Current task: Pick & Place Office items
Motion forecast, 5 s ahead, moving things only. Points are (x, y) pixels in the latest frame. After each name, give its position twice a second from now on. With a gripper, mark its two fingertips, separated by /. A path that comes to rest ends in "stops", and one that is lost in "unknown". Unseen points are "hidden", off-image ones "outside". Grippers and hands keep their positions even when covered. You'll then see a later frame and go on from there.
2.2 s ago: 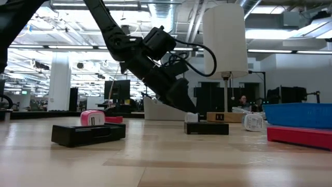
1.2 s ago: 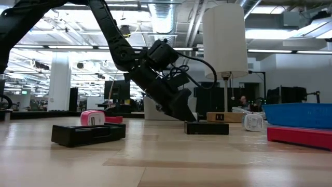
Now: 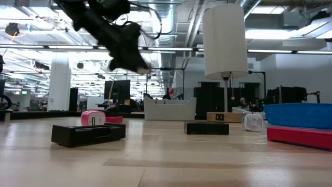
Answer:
small white charger: (144, 68) (175, 76) (177, 91) (177, 92) (176, 92) hidden hidden hidden hidden hidden hidden
robot's left gripper: (145, 74)/(148, 70) (176, 81)/(181, 78) (178, 95)/(183, 93) (177, 96)/(182, 94) (175, 96)/(184, 92) (168, 69)/(173, 65) (124, 48)/(126, 41) (80, 40)/(72, 26) (105, 59)/(79, 48) (106, 99)/(75, 97) (111, 120)/(84, 124)

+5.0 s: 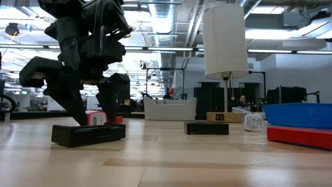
pink and white charger: (94, 119) (98, 119) (109, 87) (122, 35) (147, 21) (177, 39) (185, 54) (179, 75) (178, 87) (174, 91) (174, 91)
robot's left gripper: (111, 121)/(84, 124) (101, 127)/(84, 128) (107, 117)/(99, 114) (122, 45)/(120, 33) (150, 30)/(154, 19) (177, 45)/(181, 37) (187, 58)/(191, 52) (181, 79)/(186, 75) (177, 89)/(183, 87) (174, 91)/(180, 90) (174, 90)/(180, 90)

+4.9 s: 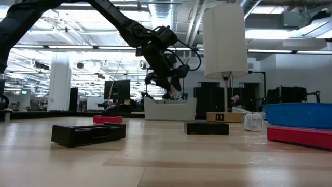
rounded white charger: (253, 123) (253, 123) (253, 123) (253, 123) (253, 123) (253, 123) (253, 123) (253, 123) (253, 123) (239, 119) (196, 95)
robot's left gripper: (174, 91)/(180, 90) (174, 89)/(181, 89) (167, 87)/(174, 87) (135, 40)/(140, 32) outside outside outside outside outside outside outside
robot's right gripper: outside outside outside outside (240, 36)/(263, 46) (237, 62)/(265, 66) (229, 101)/(261, 102) (238, 116)/(274, 119) (236, 122)/(267, 125) (237, 122)/(250, 124) (182, 96)/(192, 103)

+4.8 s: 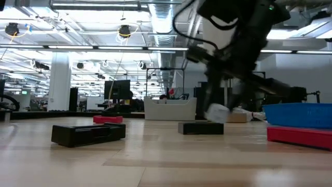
rounded white charger: (217, 114) (165, 68) (148, 56) (158, 72) (164, 85) (168, 91) (172, 93) (172, 95) hidden hidden hidden
robot's right gripper: (209, 112)/(221, 117) (160, 65)/(168, 71) (146, 52)/(153, 57) (151, 72)/(158, 73) (165, 82)/(171, 83) (166, 87)/(172, 88) (170, 90)/(176, 90) (170, 90)/(178, 91) (168, 90)/(178, 91) (143, 83)/(157, 86) (167, 77)/(194, 87)

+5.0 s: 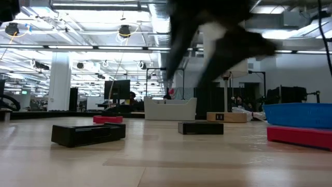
red stapler: (303, 138) (303, 138) (303, 138) (303, 138) (303, 138) (303, 138) (303, 138) (286, 116) (269, 81) (268, 56) (284, 69)
robot's right gripper: (167, 77)/(194, 87) (326, 8)/outside (271, 43)/(297, 53) (290, 90)/(326, 93) (296, 126)/outside (305, 147)/outside (317, 149)/outside (295, 123)/(318, 128) (260, 84)/(278, 85) (260, 48)/(274, 47) (292, 70)/(306, 69)

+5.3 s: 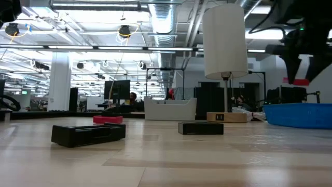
red stapler: (296, 82) (290, 87) (286, 92) hidden hidden hidden hidden hidden hidden hidden hidden
robot's right gripper: (295, 81)/(310, 81) (288, 88)/(302, 88) (283, 92)/(297, 92) (285, 93)/(299, 93) (286, 93)/(300, 93) (280, 91)/(299, 92) (237, 61)/(253, 76) (228, 63)/(235, 89) (203, 76)/(194, 82) (204, 109)/(197, 111) (219, 120)/(209, 121)

